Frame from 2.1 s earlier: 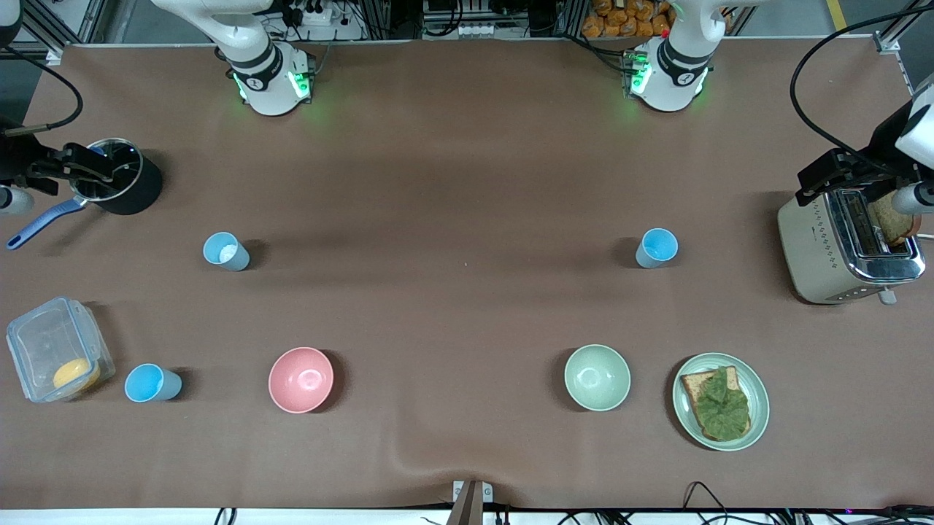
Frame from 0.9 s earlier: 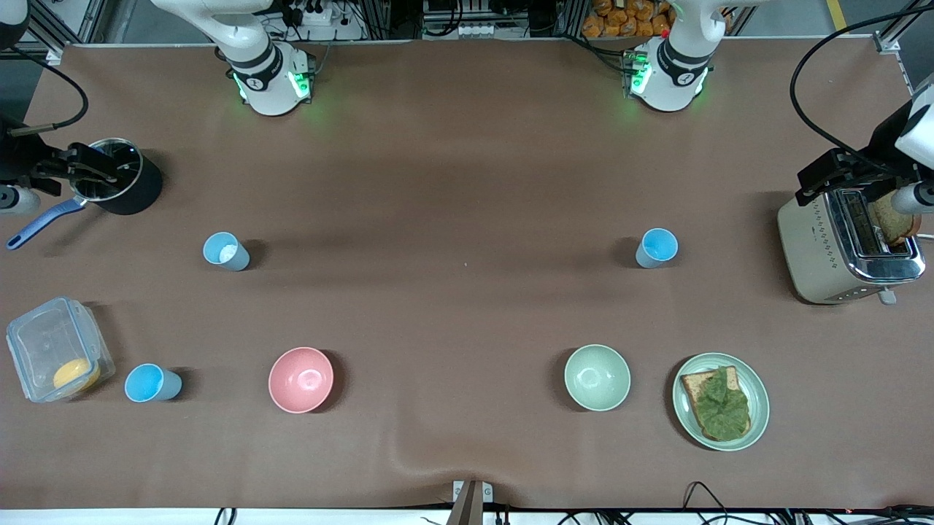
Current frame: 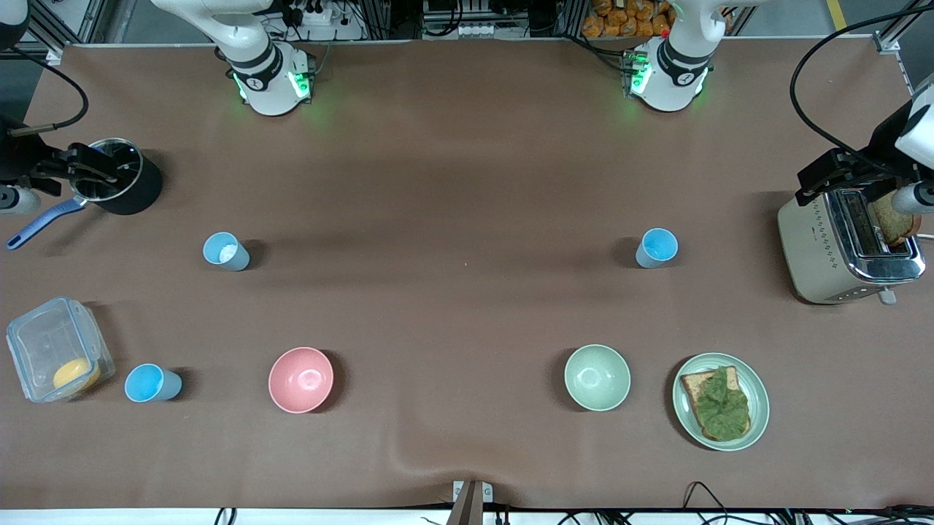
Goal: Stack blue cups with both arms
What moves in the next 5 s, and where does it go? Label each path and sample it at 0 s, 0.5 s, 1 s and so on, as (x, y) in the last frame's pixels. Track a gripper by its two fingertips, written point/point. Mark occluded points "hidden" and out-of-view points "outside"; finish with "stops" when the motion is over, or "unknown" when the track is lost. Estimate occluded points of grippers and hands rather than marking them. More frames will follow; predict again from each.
robot's right gripper: (62, 190)/(120, 185) (62, 190)/(120, 185) (62, 190)/(120, 185) (62, 190)/(120, 185) (62, 190)/(120, 185) (63, 191)/(120, 185) (63, 191)/(121, 186) (74, 203)/(129, 199) (101, 242)/(146, 243) (157, 253)/(197, 253) (172, 256)/(210, 255)

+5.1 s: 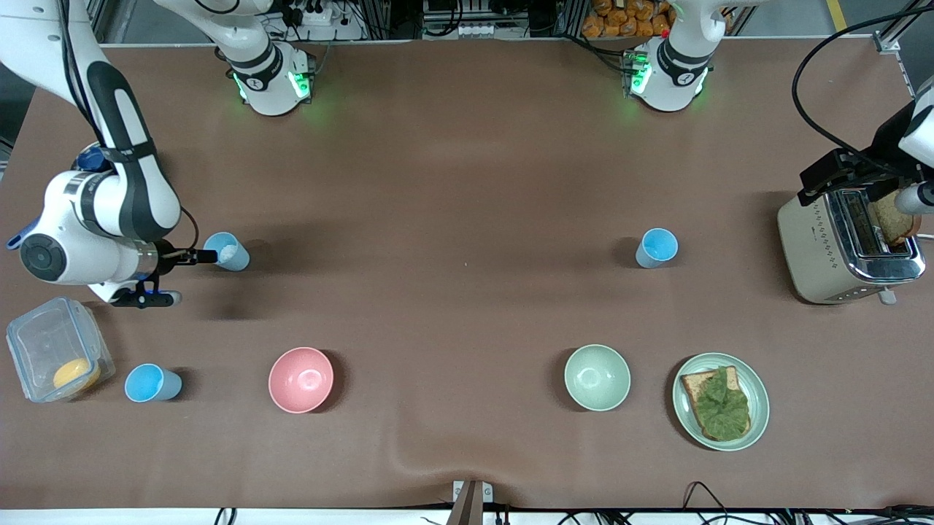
light blue cup: (226, 251) (226, 251) (243, 251) (342, 250) (440, 247) (487, 243) stops
robot's left gripper: (804, 201)/(867, 196) (804, 201)/(867, 196) (804, 201)/(867, 196) (805, 201)/(868, 196) (805, 201)/(868, 196) (804, 201)/(867, 196) (796, 200)/(859, 197) (788, 210)/(849, 206) (717, 245)/(769, 245) (641, 258)/(683, 258) (622, 246)/(661, 245)
robot's right gripper: (176, 256)/(213, 256) (194, 255)/(217, 255) (218, 248)/(219, 248) (326, 242)/(327, 242) (435, 242)/(436, 242) (474, 236)/(475, 236) (456, 247)/(484, 253) (318, 251)/(361, 261) (178, 245)/(226, 252) (89, 215)/(141, 224) (67, 196)/(119, 206)

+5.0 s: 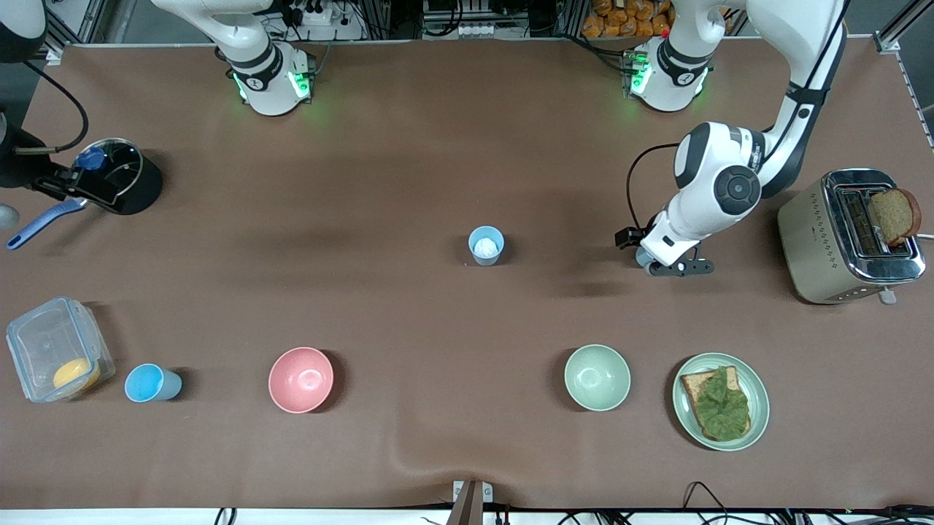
blue cup: (657, 248) (657, 248) (663, 253) (641, 257) (544, 232) (495, 228) (487, 238) stops
robot's left gripper: (623, 247)/(661, 245) (624, 244)/(657, 242) (652, 251)/(656, 250) (636, 252)/(637, 252) (509, 206)/(510, 206) (479, 217)/(480, 217) (469, 224)/(471, 224) (474, 229)/(475, 229) (468, 230)/(484, 231) (481, 247)/(506, 247) (580, 259)/(626, 255)

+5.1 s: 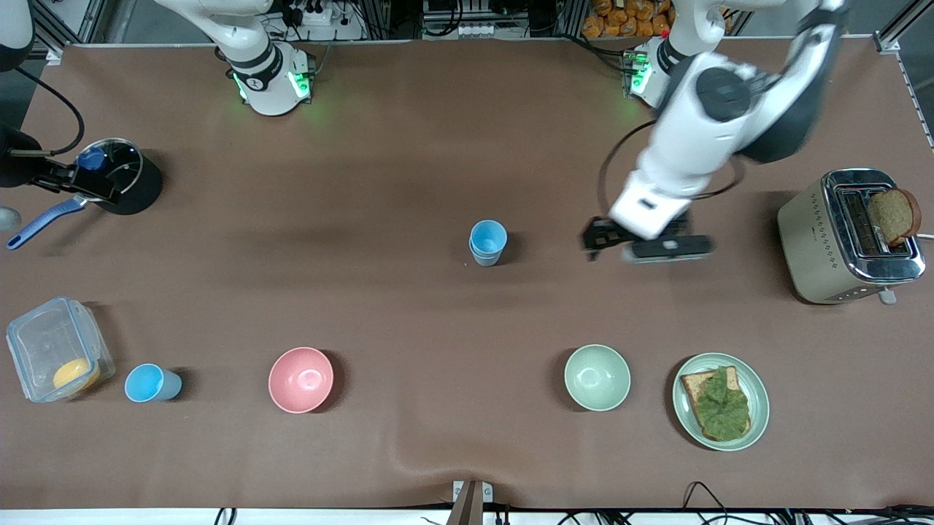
robot's left gripper: (595, 256)/(643, 253) (719, 216)/(774, 212) (769, 170)/(830, 165) (780, 173)/(840, 167) (787, 175)/(846, 168) (793, 179)/(852, 171) (792, 179)/(851, 171) (781, 183)/(839, 176) stops

